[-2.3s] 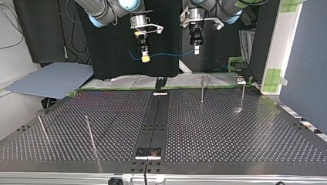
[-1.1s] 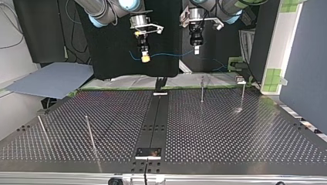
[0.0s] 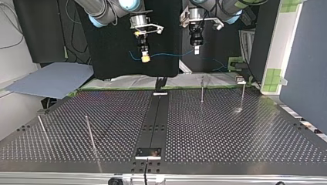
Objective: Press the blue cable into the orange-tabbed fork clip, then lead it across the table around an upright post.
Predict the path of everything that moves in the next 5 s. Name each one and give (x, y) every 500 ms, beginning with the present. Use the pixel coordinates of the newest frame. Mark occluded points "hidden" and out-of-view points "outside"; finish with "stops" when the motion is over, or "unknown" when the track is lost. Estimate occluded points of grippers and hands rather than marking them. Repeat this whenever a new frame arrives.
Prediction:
blue cable: (179, 56) (179, 56) (179, 56) (179, 55) (180, 53) (180, 53) (180, 53) (183, 53) (187, 56) (189, 60) (191, 64)
robot's left gripper: (197, 53) (197, 53) (197, 53) (197, 53) (197, 52) (197, 52) (197, 52) (199, 52) (205, 53) (209, 57) (215, 62)
robot's right gripper: (146, 59) (146, 59) (146, 59) (146, 59) (147, 57) (148, 55) (148, 55) (150, 55) (156, 64) (157, 66) (159, 68)

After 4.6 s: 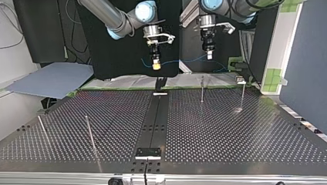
blue cable: (189, 61) (192, 65) (189, 72) (187, 73) (186, 72) (187, 72) (187, 73) (188, 74) (188, 75) (187, 76) (187, 78)
robot's left gripper: (210, 58) (218, 63) (216, 71) (213, 74) (211, 67) (210, 68) (212, 72) (213, 73) (213, 76) (215, 79) (215, 79)
robot's right gripper: (157, 66) (159, 69) (157, 73) (157, 77) (153, 78) (157, 80) (155, 80) (155, 78) (156, 79) (155, 79) (152, 79)

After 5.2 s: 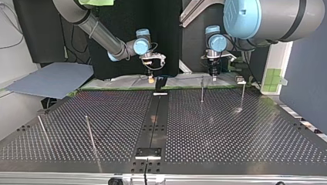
robot's left gripper: (215, 80) (215, 84) (215, 85) (214, 86) (217, 89) (218, 91) (218, 91) (217, 89) (216, 80) (212, 78) (209, 70)
robot's right gripper: (152, 79) (151, 80) (151, 80) (151, 80) (149, 81) (144, 85) (140, 86) stops

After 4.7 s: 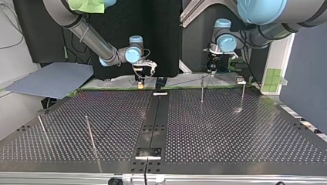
robot's left gripper: (211, 75) (207, 70) (206, 72) (206, 72) (205, 71) (205, 71) (205, 71) (198, 75) (193, 77) (193, 80) (192, 86)

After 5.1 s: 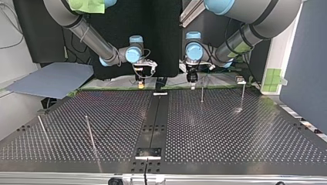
blue cable: (185, 83) (185, 83) (185, 84) (185, 86) (184, 86) (184, 86) (184, 86) (184, 85) (183, 86) (179, 89) (173, 92)
robot's left gripper: (192, 86) (193, 83) (192, 86) (192, 88) (191, 88) (194, 88) (193, 88) (193, 88) (192, 89) (186, 93) (182, 94)
robot's right gripper: (142, 85) (142, 84) (142, 84) (142, 84) (141, 84) (141, 84) (141, 84) (142, 84) (141, 84) (140, 90) (137, 97)

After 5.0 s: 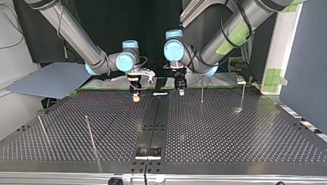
blue cable: (173, 92) (168, 100) (168, 108) (166, 118) (162, 127) (156, 134) (149, 140) (141, 143) (134, 143) (127, 138) (118, 132)
robot's left gripper: (182, 94) (181, 97) (182, 101) (181, 106) (180, 112) (176, 116) (170, 125) (166, 130) (163, 136) (157, 140) (145, 138)
robot's right gripper: (137, 97) (135, 102) (131, 108) (126, 113) (119, 118) (110, 123) (94, 128) (82, 130) (67, 132) (52, 133) (38, 133)

